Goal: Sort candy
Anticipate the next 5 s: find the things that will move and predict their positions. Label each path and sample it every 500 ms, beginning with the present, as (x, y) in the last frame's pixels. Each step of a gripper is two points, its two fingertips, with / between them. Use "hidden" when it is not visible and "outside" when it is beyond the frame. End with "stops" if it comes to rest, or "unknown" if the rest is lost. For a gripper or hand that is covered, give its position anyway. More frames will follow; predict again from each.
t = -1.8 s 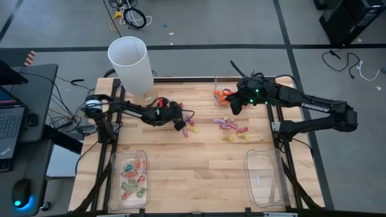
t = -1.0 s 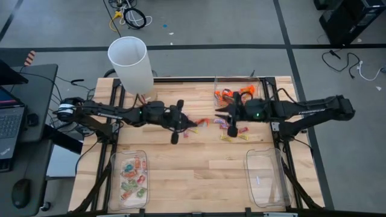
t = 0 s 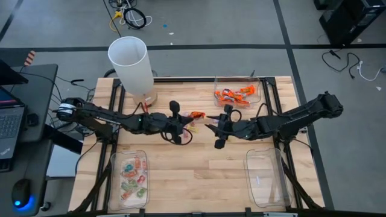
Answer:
orange wrapped candy: (197, 115) (194, 119) (192, 123) (189, 127) (189, 126) (189, 126) (189, 128) (191, 129) (193, 131) (197, 134) (200, 137)
robot's left gripper: (193, 119)/(193, 119) (194, 122)/(194, 122) (192, 126)/(192, 126) (187, 134)/(187, 134) (187, 131)/(187, 131) (186, 130)/(186, 130) (189, 127)/(189, 127) (189, 121)/(189, 121) (188, 128)/(188, 128) (190, 133)/(189, 136) (191, 126)/(190, 132)
robot's right gripper: (205, 124)/(207, 118) (203, 123)/(204, 117) (203, 123)/(204, 119) (201, 129)/(202, 126) (195, 136)/(196, 130) (194, 133)/(196, 127) (194, 132)/(194, 132) (193, 133)/(193, 133) (204, 139)/(204, 139) (206, 142)/(206, 142) (206, 139)/(206, 139)

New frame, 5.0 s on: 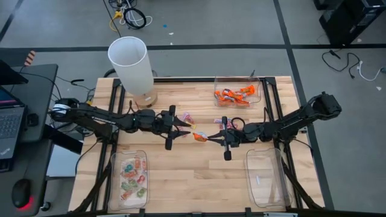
orange wrapped candy: (200, 137) (200, 135) (200, 134) (201, 133) (201, 132) (201, 131) (201, 130) (203, 134) (204, 136) (205, 135) (208, 132)
robot's left gripper: (191, 126)/(190, 132) (191, 125)/(191, 131) (194, 126)/(193, 132) (195, 127)/(194, 132) (194, 130)/(194, 130) (194, 132)/(194, 132) (194, 132)/(194, 132) (191, 131)/(191, 131) (189, 141)/(189, 141) stops
robot's right gripper: (206, 139)/(206, 139) (205, 137)/(205, 137) (205, 136)/(205, 136) (205, 135)/(205, 135) (205, 135)/(205, 135) (205, 131)/(205, 131) (206, 131)/(206, 131) (207, 136)/(207, 136) (209, 139)/(209, 139) (209, 142)/(209, 142) (214, 133)/(214, 133)

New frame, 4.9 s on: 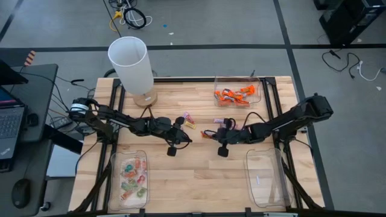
orange wrapped candy: (206, 134) (216, 124) (229, 111) (241, 96) hidden hidden (247, 97) (247, 98) hidden (246, 97) (246, 97)
robot's right gripper: (211, 136)/(211, 136) (220, 125)/(220, 125) (236, 109)/(236, 109) (247, 94)/(247, 94) (247, 92)/(247, 92) (248, 92)/(248, 92) (248, 94)/(249, 93) (247, 94)/(249, 93) (237, 101)/(238, 100) (228, 130)/(228, 127) (226, 141)/(226, 138)

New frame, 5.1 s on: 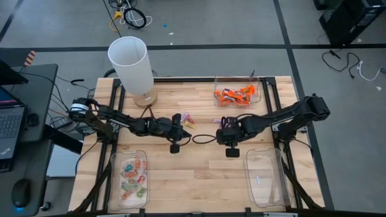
yellow wrapped candy: hidden hidden hidden hidden hidden hidden (235, 140) hidden (266, 167) hidden hidden
robot's right gripper: (226, 142)/(226, 138) (227, 141)/(227, 136) (227, 142)/(228, 137) (227, 141)/(227, 138) (227, 140)/(227, 140) (228, 138)/(228, 138) (236, 143)/(236, 142) (251, 153)/(251, 153) (267, 167)/(267, 167) (267, 170)/(267, 170) (266, 171)/(266, 171)

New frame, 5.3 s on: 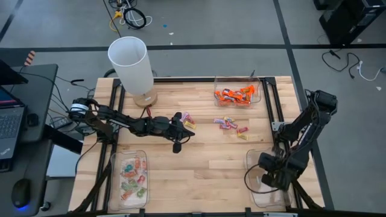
robot's left gripper: (195, 134)/(195, 134) (195, 134)/(195, 134) (195, 134)/(195, 134) (195, 134)/(195, 135) (195, 135)/(195, 136) (195, 135)/(195, 136) (194, 136)/(194, 137) (185, 130)/(185, 130) (182, 129)/(182, 132) (181, 129)/(180, 135) (183, 130)/(183, 135)
robot's right gripper: (265, 167)/(265, 167) (265, 165)/(265, 165) (265, 167)/(265, 167) (261, 180)/(261, 180) (260, 179)/(260, 179) (258, 176)/(259, 175) (257, 172)/(258, 170) (245, 152)/(246, 150) (242, 148)/(243, 146) stops

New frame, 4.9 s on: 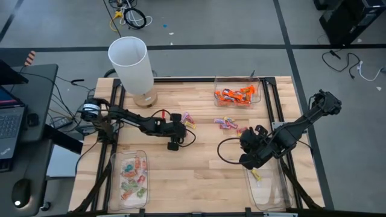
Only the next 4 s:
pink wrapped candy: hidden hidden hidden (200, 142) (205, 143) (208, 145) (208, 146) (209, 147) (213, 146)
robot's left gripper: (183, 130)/(183, 136) (184, 132)/(183, 135) (190, 135)/(190, 135) (201, 142)/(201, 143) (207, 143)/(206, 144) (208, 145)/(208, 146) (208, 146)/(207, 148) stops
robot's right gripper: (242, 148)/(243, 146) (241, 147)/(242, 146) (234, 148)/(234, 146) (222, 150)/(222, 146) (214, 149)/(213, 142) (210, 151)/(210, 143) (210, 150)/(209, 145) (210, 149)/(210, 148) (210, 148)/(210, 148)

